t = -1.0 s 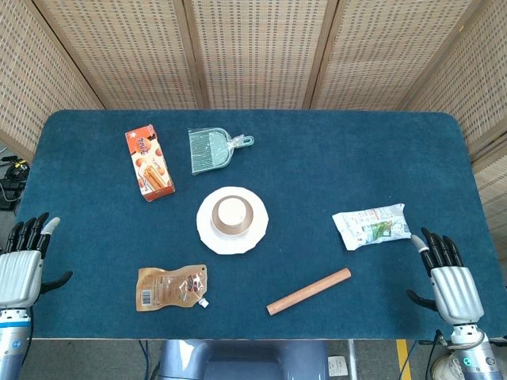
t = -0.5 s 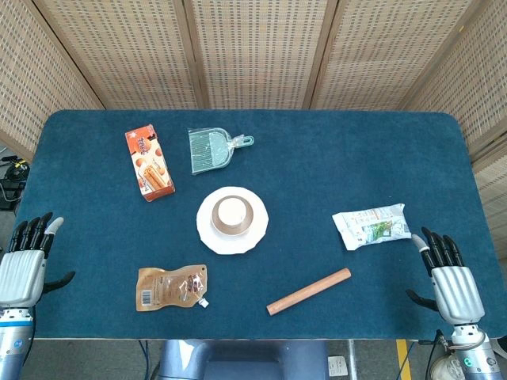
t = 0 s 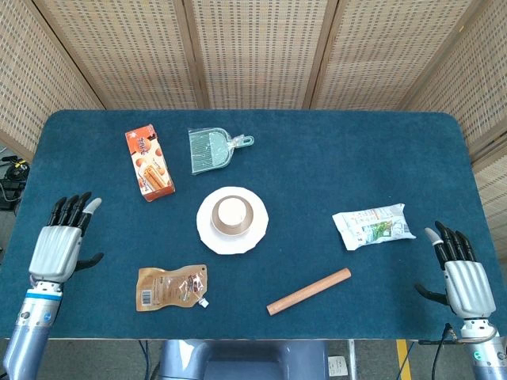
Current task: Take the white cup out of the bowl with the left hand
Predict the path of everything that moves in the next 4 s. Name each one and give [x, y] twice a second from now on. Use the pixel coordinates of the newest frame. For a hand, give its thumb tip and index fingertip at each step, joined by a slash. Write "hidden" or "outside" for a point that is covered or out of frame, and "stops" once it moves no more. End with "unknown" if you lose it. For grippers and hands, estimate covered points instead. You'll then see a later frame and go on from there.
white cup: [232, 211] [232, 211] [232, 211] [233, 211] [236, 215] [206, 210] [173, 219] [167, 223] [166, 224]
left hand: [102, 254]/[100, 200] [171, 234]/[185, 191] [215, 237]/[231, 195] [220, 230]/[233, 193] [227, 225]/[237, 196] [198, 224]/[207, 191] [165, 232]/[172, 200] [157, 241]/[166, 197] [125, 250]/[127, 198]
right hand: [416, 286]/[426, 230] [424, 280]/[439, 224] [429, 277]/[447, 221] [434, 274]/[455, 219] [434, 275]/[454, 220] [434, 275]/[455, 220] [429, 278]/[447, 223] [427, 279]/[443, 224] [424, 282]/[439, 227]

